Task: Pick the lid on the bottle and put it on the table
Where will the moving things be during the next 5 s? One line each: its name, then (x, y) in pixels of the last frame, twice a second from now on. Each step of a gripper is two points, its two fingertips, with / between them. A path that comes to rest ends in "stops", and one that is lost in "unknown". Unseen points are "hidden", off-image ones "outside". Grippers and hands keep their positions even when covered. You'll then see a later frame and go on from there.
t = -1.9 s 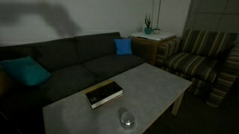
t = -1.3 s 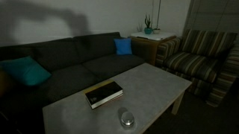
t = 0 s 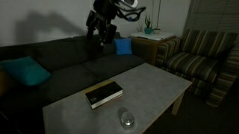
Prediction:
gripper: (100, 50)/(90, 40) (102, 51)/(92, 40) (112, 72)/(103, 62) (111, 94)/(104, 83) (114, 94)/(106, 83) (121, 103)/(112, 93) (123, 118)/(115, 106) (126, 125)/(118, 113) (128, 121)/(120, 109) stops

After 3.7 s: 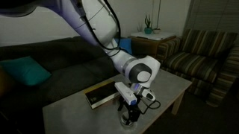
gripper: (127, 124)/(120, 112) (128, 121)/(120, 109) (128, 121)/(120, 109) (128, 121)/(120, 109) (128, 121)/(120, 109) (128, 121)/(120, 109) (128, 121)/(120, 109) (128, 121)/(120, 109) (128, 121)/(120, 109) (136, 120)/(130, 108) (136, 120)/(130, 108)

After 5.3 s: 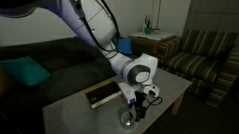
gripper: (137, 121)/(130, 109) (136, 121)/(128, 111) (135, 124)/(125, 113) (133, 123)/(123, 112) (131, 122)/(124, 114) (134, 123)/(127, 115) (133, 117)/(126, 111) (134, 116)/(126, 111) (134, 116)/(126, 111) (134, 114)/(126, 109) (132, 114)/(124, 109)

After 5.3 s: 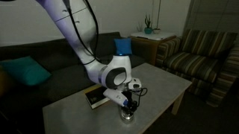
glass jar lid: (127, 113) (127, 113) (127, 113) (127, 114) (124, 113) (116, 109) (116, 114) (113, 115) (112, 111) (114, 109) (115, 110)
gripper: (132, 114)/(124, 109) (131, 114)/(123, 109) (131, 114)/(123, 109) (131, 115)/(123, 111) (129, 114)/(121, 110) (120, 111)/(111, 108) (120, 118)/(111, 113) (117, 120)/(108, 116) (116, 114)/(107, 110) (119, 113)/(111, 108) (118, 114)/(110, 110)

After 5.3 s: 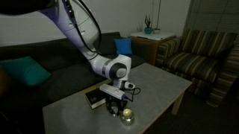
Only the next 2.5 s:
glass jar lid: (114, 111) (109, 113) (109, 115) (108, 118) stops
gripper: (118, 114)/(110, 110) (114, 117)/(106, 112) (112, 122)/(105, 116) (111, 122)/(105, 115) (109, 122)/(102, 112) (108, 123)/(101, 113)

